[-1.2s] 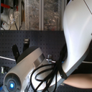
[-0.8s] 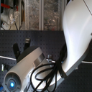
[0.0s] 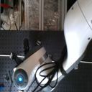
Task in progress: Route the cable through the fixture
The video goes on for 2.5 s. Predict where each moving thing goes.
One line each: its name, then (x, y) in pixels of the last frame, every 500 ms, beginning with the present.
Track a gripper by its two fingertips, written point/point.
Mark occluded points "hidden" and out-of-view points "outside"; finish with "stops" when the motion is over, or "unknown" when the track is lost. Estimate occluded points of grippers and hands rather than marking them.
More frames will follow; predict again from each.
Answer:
robot's right gripper: (33, 62)/(33, 62) (30, 61)/(31, 60) (30, 60)/(30, 60) (28, 59)/(29, 59) (27, 59)/(28, 58) (28, 59)/(28, 58)

